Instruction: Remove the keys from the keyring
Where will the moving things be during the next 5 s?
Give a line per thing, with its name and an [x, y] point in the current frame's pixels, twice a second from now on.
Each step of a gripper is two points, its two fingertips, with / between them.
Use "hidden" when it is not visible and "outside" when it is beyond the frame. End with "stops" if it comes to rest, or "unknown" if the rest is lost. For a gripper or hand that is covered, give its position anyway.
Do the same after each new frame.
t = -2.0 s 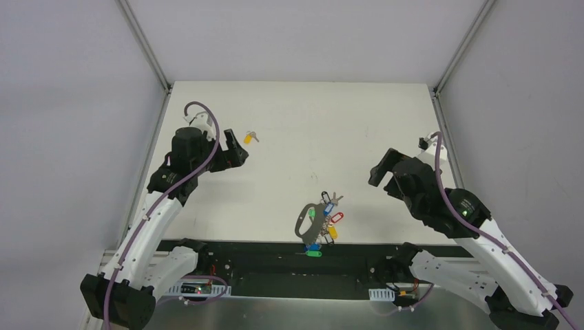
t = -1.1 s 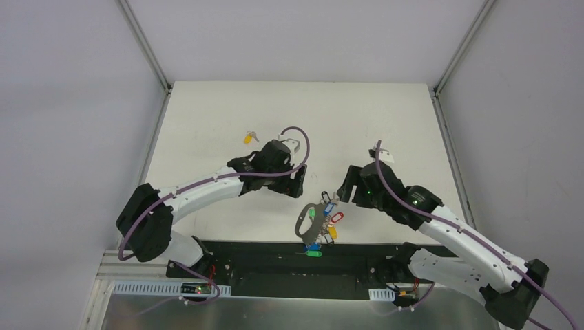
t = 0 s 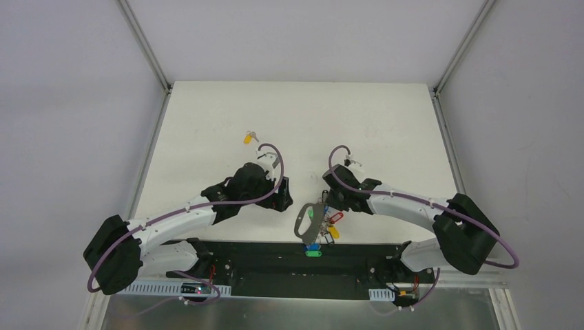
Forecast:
grey metal keyring with tagged keys: [316, 224] [311, 211] [306, 196] [304, 190] [314, 196] [304, 185] [298, 194] [296, 202] [300, 200] [301, 180] [301, 184]
key with blue tag: [329, 206] [323, 195] [317, 183] [316, 184] [318, 184] [316, 181] [306, 188] [300, 195] hidden [313, 180] hidden
robot's left gripper: [271, 193]/[292, 200] [271, 182]/[292, 194] [280, 171]/[298, 189] [288, 172]/[302, 192] [296, 168]/[311, 184] [304, 178]/[310, 184] [295, 183]/[295, 184] [288, 191]/[288, 192] [287, 193]/[287, 194] [291, 178]/[291, 179] [293, 184]/[293, 185]
robot's right gripper: [328, 202]/[328, 202] [316, 182]/[317, 182] [313, 173]/[313, 173] [312, 176]/[312, 176] [313, 172]/[314, 172] [316, 168]/[316, 168] [321, 171]/[330, 170] [325, 199]/[337, 194] [327, 208]/[334, 192] [321, 196]/[326, 180] [309, 199]/[311, 183]

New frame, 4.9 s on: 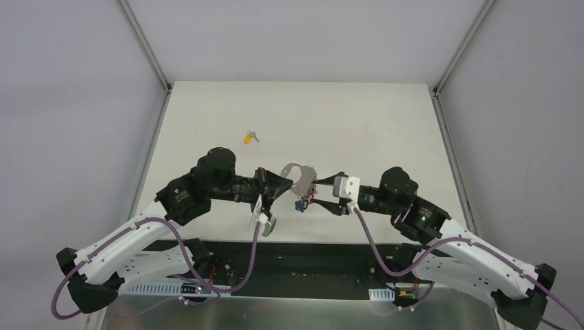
grey metal keyring with tagged keys: [301, 184] [304, 188] [308, 190] [310, 170] [307, 151] [300, 158] [295, 179] [290, 201] [298, 207] [300, 210] [289, 221]
robot's left gripper: [293, 183]/[293, 184] [293, 188]/[293, 188] [293, 177]/[294, 190] [298, 169]/[304, 181] [304, 169]/[308, 186] [309, 177]/[310, 181] [300, 182]/[301, 183] [295, 188]/[296, 189] [294, 200]/[294, 201] [296, 204]/[296, 205] [295, 210]/[295, 211]
robot's right gripper: [310, 198]/[312, 182] [300, 193]/[301, 190] [307, 189]/[307, 188] [311, 169]/[311, 168] [305, 155]/[305, 154] [302, 157]/[302, 156] [310, 164]/[310, 163] [314, 196]/[318, 186] [314, 200]/[318, 191] [305, 200]/[307, 191] [295, 203]/[296, 194]

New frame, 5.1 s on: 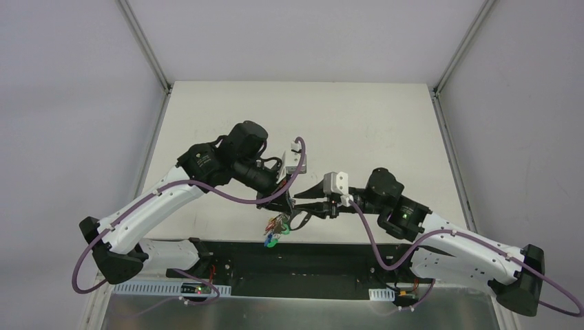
grey metal keyring with tagged keys: [285, 224] [289, 224] [292, 224] [292, 224] [297, 218] [288, 218] [288, 216] [286, 217] [287, 218] [289, 218] [292, 218]
robot's left gripper: [294, 211]/[294, 212] [291, 213]/[291, 214] [289, 213]/[289, 214] [290, 212]/[290, 214] [287, 204]/[287, 206] [285, 199]/[285, 201] stops

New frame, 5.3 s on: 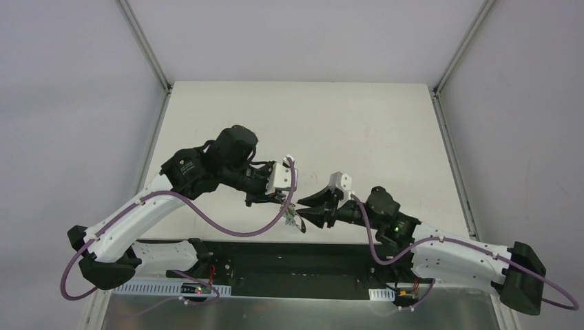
grey metal keyring with tagged keys: [294, 217] [287, 217] [290, 209] [291, 206] [289, 215] [282, 223] [285, 218] [292, 216] stops
robot's right gripper: [295, 211]/[297, 202] [301, 211]/[305, 196] [291, 214]/[297, 193] [290, 209]/[298, 187] [292, 197]/[296, 179] [285, 207]/[286, 192] [281, 201]/[281, 198] [286, 195]/[286, 195] [289, 186]/[289, 186] [293, 190]/[293, 190] [294, 197]/[294, 197]

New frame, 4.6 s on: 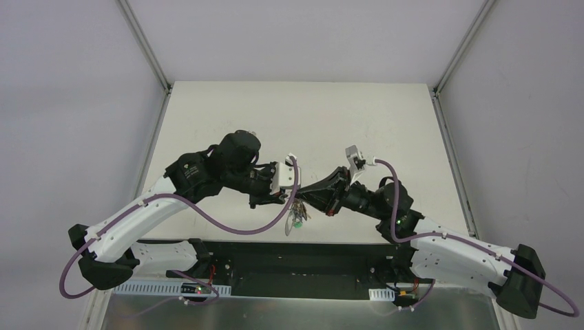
grey metal keyring with tagged keys: [296, 216] [292, 215] [290, 211] [290, 206] [295, 202] [300, 199] [309, 193] [302, 208] [300, 212] [312, 216] [306, 213]
robot's left gripper: [285, 199]/[285, 201] [286, 198]/[286, 200] [287, 195]/[287, 196] [284, 191]/[285, 192] [289, 185]/[289, 186] [298, 191]/[299, 192] [304, 195]/[305, 196] [306, 200]/[307, 201] [310, 208]/[311, 208] [310, 206]/[311, 206] [308, 201]/[308, 201]
robot's right gripper: [294, 192]/[294, 192] [293, 198]/[293, 198] [289, 200]/[289, 197] [307, 202]/[312, 191] [299, 208]/[305, 194] [303, 206]/[310, 193] [301, 202]/[306, 189] [301, 201]/[305, 189] [303, 198]/[306, 188] [308, 198]/[312, 189] [315, 193]/[315, 192]

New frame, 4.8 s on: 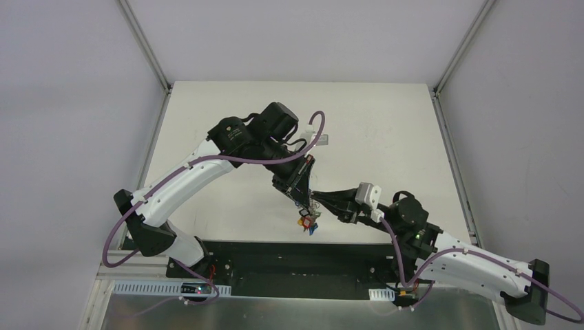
grey metal keyring with tagged keys: [309, 214] [302, 212] [306, 213] [307, 212] [299, 207] [306, 211] [308, 207] [300, 203] [298, 208] [309, 200] [319, 197]
robot's right gripper: [311, 194]/[311, 194] [318, 194]/[318, 194] [316, 202]/[319, 193] [304, 201]/[308, 192] [301, 199]/[304, 190] [312, 195]/[312, 194] [309, 208]/[312, 197] [301, 201]/[306, 188] [300, 187]/[300, 187] [311, 190]/[311, 189] [319, 185]/[319, 185]

